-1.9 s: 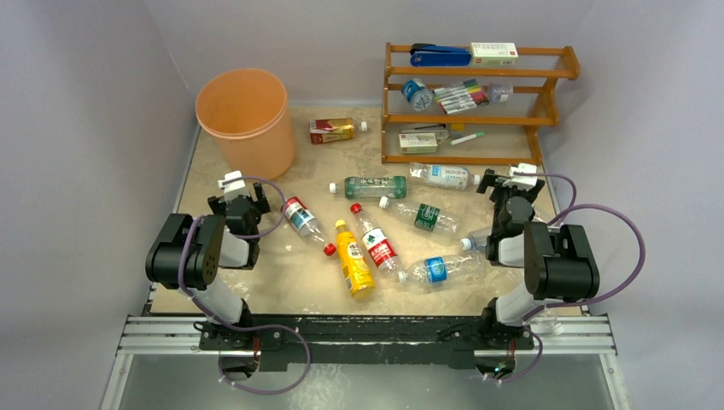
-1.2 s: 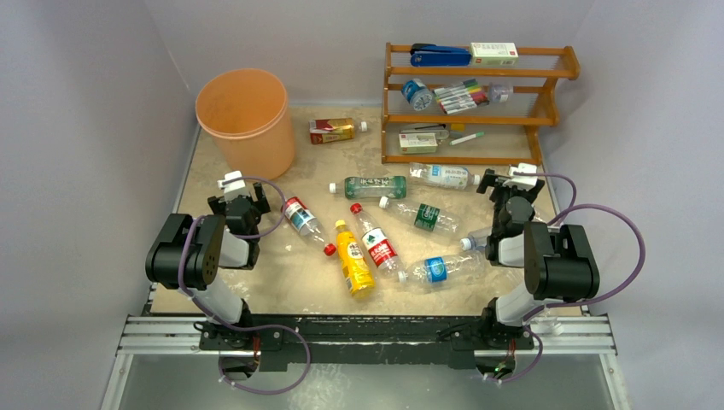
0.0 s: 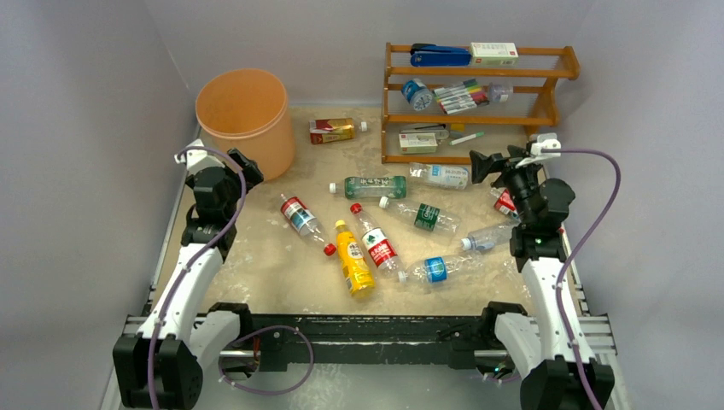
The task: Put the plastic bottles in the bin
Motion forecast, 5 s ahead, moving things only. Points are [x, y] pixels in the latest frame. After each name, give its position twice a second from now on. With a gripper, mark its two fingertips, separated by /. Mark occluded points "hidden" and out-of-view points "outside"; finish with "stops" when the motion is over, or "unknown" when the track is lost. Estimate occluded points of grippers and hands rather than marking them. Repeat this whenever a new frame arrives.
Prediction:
clear bottle with red cap and red-blue label: [307, 223] [307, 223] [307, 223] [307, 223] [307, 223] [307, 223] [307, 223] [302, 222] [299, 222] [296, 191] [290, 146]
robot's left gripper: [225, 179]/[253, 162] [252, 199]/[272, 181] [268, 210]/[284, 194] [274, 217]/[288, 197] [270, 210]/[287, 190] [298, 222]/[321, 207] [300, 228]/[325, 214] [291, 238]/[317, 224] [295, 234]/[312, 226] [290, 208]/[308, 200] [289, 161]/[309, 152]
robot's right gripper: [473, 150]/[508, 145] [450, 160]/[476, 151] [440, 177]/[460, 174] [452, 159]/[479, 162] [433, 172]/[461, 179] [390, 185]/[420, 186] [394, 175]/[425, 171] [388, 208]/[415, 202] [395, 224]/[420, 216] [391, 231]/[414, 223] [390, 230]/[412, 221]

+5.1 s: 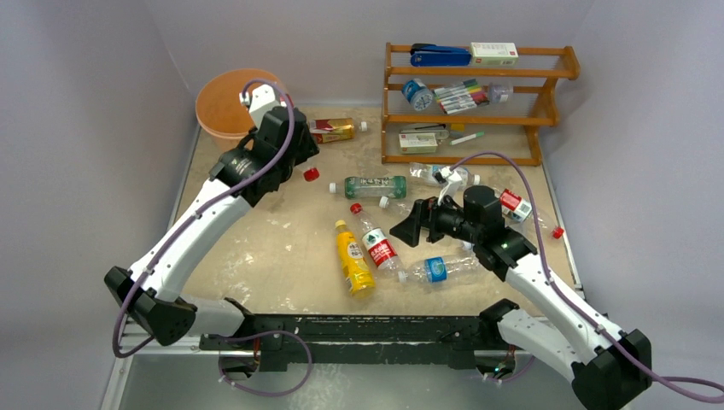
clear bottle with red cap and red-blue label: [290, 139] [265, 124] [241, 109] [224, 98] [241, 117] [249, 116] [257, 117] stops
robot's left gripper: [289, 148]/[309, 139] [256, 112]/[276, 102] [227, 104]/[245, 93] [224, 108]/[241, 98] [217, 106]/[243, 91] [212, 111]/[241, 93] [217, 152]/[246, 132] [234, 184]/[261, 166] [233, 177]/[260, 160] [240, 186]/[266, 170] [258, 194]/[284, 179]
robot's right gripper: [391, 229]/[413, 220] [396, 240]/[416, 232] [397, 243]/[417, 236] [398, 244]/[418, 237] [399, 246]/[418, 239] [399, 246]/[418, 239] [396, 239]/[417, 234] [383, 210]/[405, 208] [370, 188]/[394, 188] [365, 183]/[389, 182] [379, 188]/[404, 182]

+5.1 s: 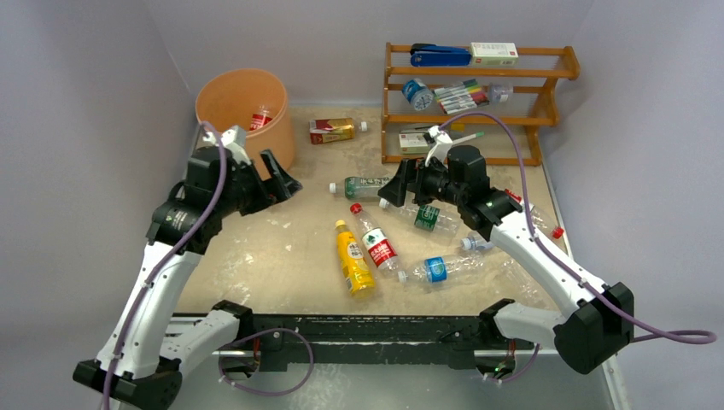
yellow bottle: [353, 259] [353, 259] [353, 259] [353, 259] [350, 255] [342, 242] [321, 203] [298, 159] [279, 124] [240, 102] [232, 106]
robot's left gripper: [271, 196]/[299, 184] [324, 235]/[355, 233] [339, 254]/[368, 250] [338, 258]/[367, 253] [341, 259]/[359, 256] [330, 244]/[350, 240] [312, 205]/[332, 199] [295, 162]/[316, 155] [263, 116]/[283, 106] [227, 101]/[244, 88] [212, 104]/[227, 90]
robot's right gripper: [380, 191]/[405, 186] [389, 199]/[415, 194] [395, 211]/[421, 206] [395, 221]/[420, 217] [394, 220]/[419, 215] [393, 221]/[418, 216] [397, 220]/[422, 215] [401, 223]/[426, 218] [405, 225]/[430, 220] [407, 230]/[432, 225] [409, 230]/[434, 227]

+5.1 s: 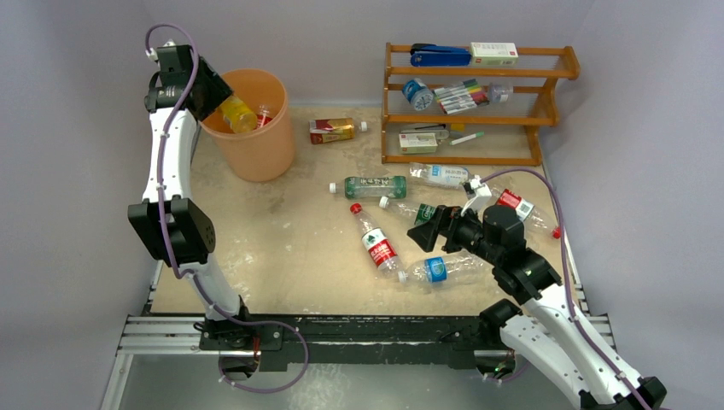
robot's left gripper: [215, 106]/[230, 92] [212, 109]/[234, 90] [246, 113]/[275, 98] [278, 162]/[308, 152] [300, 196]/[330, 189] [323, 223]/[351, 214] [356, 240]/[383, 231] [368, 244]/[395, 236] [372, 243]/[391, 238] [370, 243]/[385, 239] [358, 245]/[384, 239]
robot's right gripper: [409, 230]/[434, 227] [408, 231]/[433, 228] [405, 228]/[430, 225] [400, 231]/[424, 229] [398, 233]/[421, 231] stops

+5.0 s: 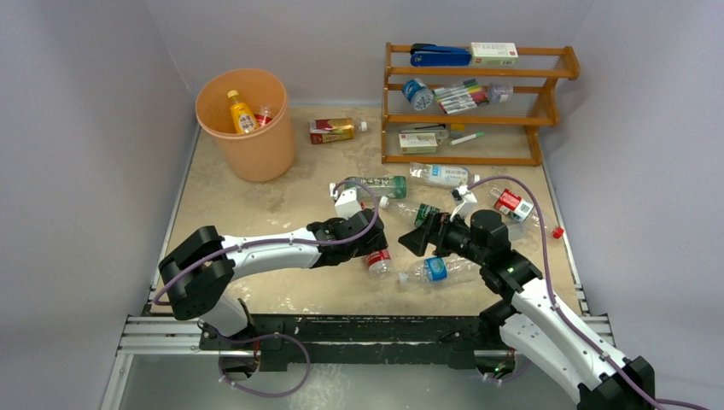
clear bottle with red cap and red-white label: [373, 242] [371, 242] [371, 238] [361, 207] [333, 162] [296, 125] [256, 104] [246, 94] [247, 93] [261, 119] [259, 122]
robot's left gripper: [359, 244]/[384, 238] [359, 249]/[386, 243] [361, 247]/[381, 243] [352, 215]/[371, 209] [324, 163]/[345, 156] [290, 123]/[310, 113] [250, 109]/[267, 95] [236, 97]/[252, 83] [239, 97]/[258, 80] [236, 101]/[257, 83] [253, 94]/[280, 79]
robot's right gripper: [400, 238]/[422, 236] [401, 241]/[423, 239] [401, 245]/[422, 242] [402, 246]/[423, 243] [403, 250]/[425, 247] [405, 252]/[426, 249] [405, 253]/[426, 250] [405, 256]/[426, 254] [405, 256]/[426, 254] [403, 254]/[424, 253] [401, 251]/[423, 250]

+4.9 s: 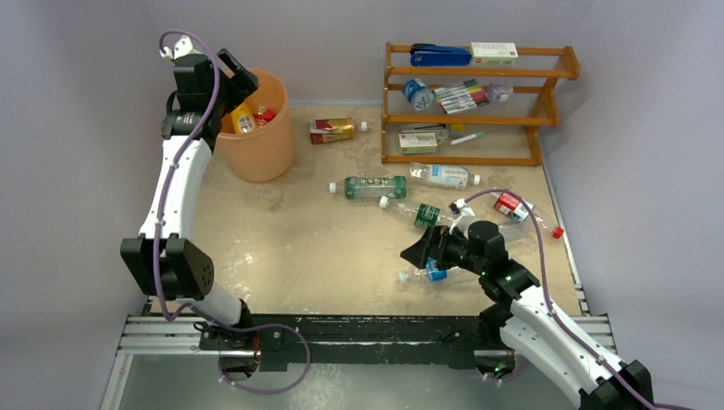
green bottle with white cap: [370, 187] [370, 187] [370, 187] [370, 187] [370, 187] [370, 188] [370, 191] [368, 189] [367, 188] [361, 184] [352, 170]
robot's left gripper: [233, 97]/[256, 78] [283, 123]/[312, 114] [317, 156]/[346, 155] [330, 173]/[357, 179] [346, 170]/[372, 180] [353, 170]/[378, 181] [354, 178]/[378, 189] [341, 202]/[365, 212] [342, 201]/[359, 206] [335, 199]/[353, 203] [325, 186]/[345, 190]

